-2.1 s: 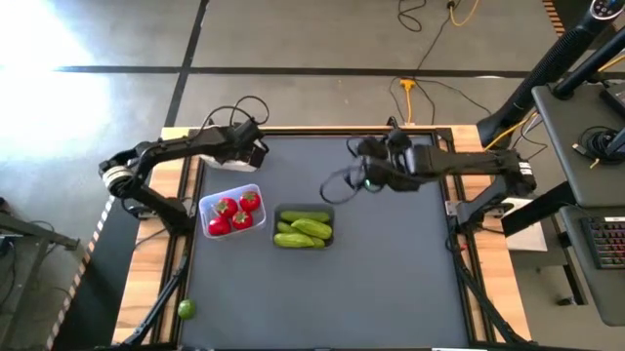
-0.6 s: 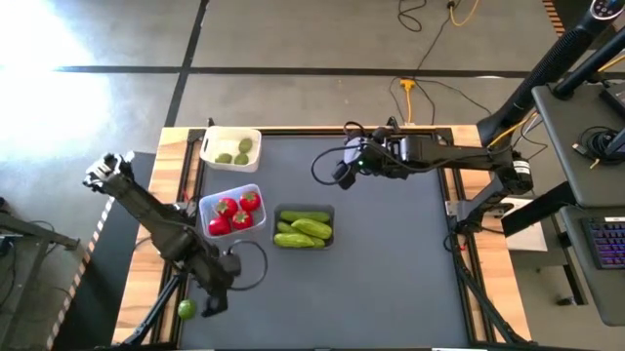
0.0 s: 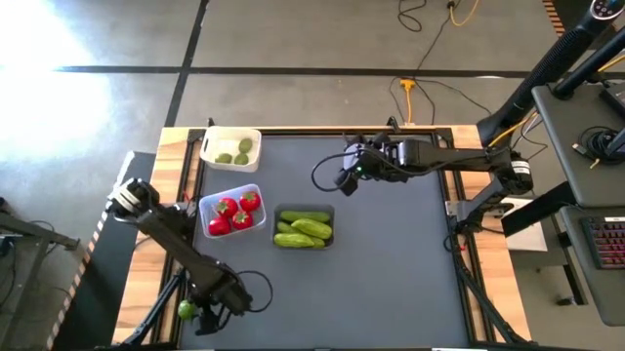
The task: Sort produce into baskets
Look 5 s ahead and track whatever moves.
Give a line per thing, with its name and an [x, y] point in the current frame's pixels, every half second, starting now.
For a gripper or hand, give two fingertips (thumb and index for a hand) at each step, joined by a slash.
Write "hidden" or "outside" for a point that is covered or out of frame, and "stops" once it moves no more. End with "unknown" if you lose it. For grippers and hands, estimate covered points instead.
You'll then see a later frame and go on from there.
green lime: [186, 309] [186, 309] hidden hidden hidden hidden hidden hidden [256, 150] stops
robot's left gripper: [190, 306]/[192, 324] [182, 297]/[183, 321] [189, 303]/[188, 317] [213, 254]/[215, 266] [222, 156]/[232, 158] [226, 143]/[236, 143] [228, 151]/[239, 152] [235, 143]/[249, 145] [269, 180]/[275, 194] [254, 170]/[260, 184] [252, 181]/[253, 194]
robot's right gripper: [340, 167]/[356, 151] [344, 173]/[360, 155] [349, 178]/[364, 160] [350, 173]/[364, 153] [351, 172]/[366, 152] [357, 186]/[372, 167] [354, 188]/[366, 167] [337, 196]/[340, 171] [356, 206]/[358, 190] [370, 198]/[370, 179] [393, 205]/[390, 188]

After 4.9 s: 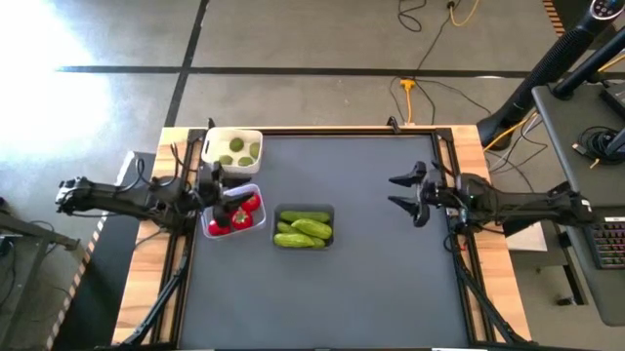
robot's left gripper: [252, 179]/[254, 193] [251, 194]/[249, 208] [253, 203]/[250, 217] [249, 208]/[246, 222] [252, 211]/[249, 225] stops
robot's right gripper: [389, 194]/[389, 177] [400, 223]/[394, 204] [407, 226]/[401, 207] [398, 218]/[397, 200] stops

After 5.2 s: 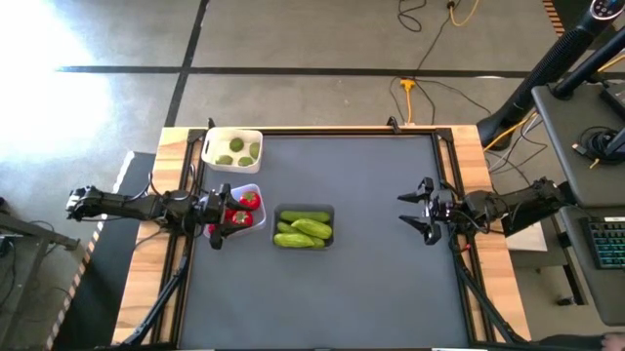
human hand: [607, 338]/[603, 346] [581, 338]/[574, 347] [586, 338]/[579, 347] [591, 338]/[584, 346] [596, 338]/[589, 346] [595, 339]/[588, 346] [594, 339]/[587, 347] [593, 339]/[586, 347] [594, 340]/[588, 347] outside outside

